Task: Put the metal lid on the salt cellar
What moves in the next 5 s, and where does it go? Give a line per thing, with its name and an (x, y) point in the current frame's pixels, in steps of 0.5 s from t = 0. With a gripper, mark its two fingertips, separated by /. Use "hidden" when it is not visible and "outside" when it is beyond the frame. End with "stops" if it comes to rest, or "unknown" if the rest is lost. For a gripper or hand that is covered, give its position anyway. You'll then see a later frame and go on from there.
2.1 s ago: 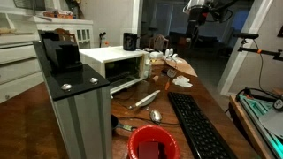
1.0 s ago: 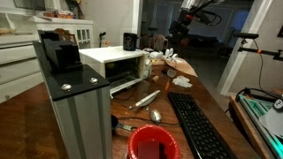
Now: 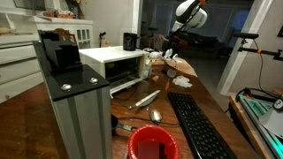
gripper: (171, 58)/(163, 56) (169, 62)/(167, 62) (166, 66)/(166, 66) (166, 66)/(166, 66) (166, 70)/(166, 70) (165, 73)/(165, 73) (165, 73)/(161, 73) (166, 72)/(158, 71) (166, 73)/(157, 72) stops

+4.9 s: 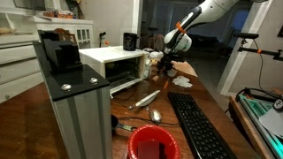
round metal lid: (164, 72) (163, 72) (163, 72) (164, 71) (165, 67) (162, 63) (156, 60) (154, 60) (154, 60) (153, 60) (152, 61)
gripper: (164, 74)/(158, 74) (164, 74)/(159, 74) (164, 74)/(161, 74) (165, 72)/(161, 73) (168, 68)/(164, 69) (164, 65)/(160, 65) (157, 62)/(153, 61) (157, 61)/(152, 59) (157, 62)/(151, 60) (156, 62)/(151, 60) (154, 63)/(149, 61)

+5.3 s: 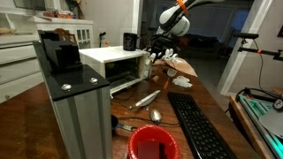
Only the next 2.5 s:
gripper: (153, 63)/(147, 61) (152, 64)/(147, 62) (152, 65)/(146, 63) (156, 63)/(145, 60) (161, 60)/(150, 57) (174, 52)/(166, 50)

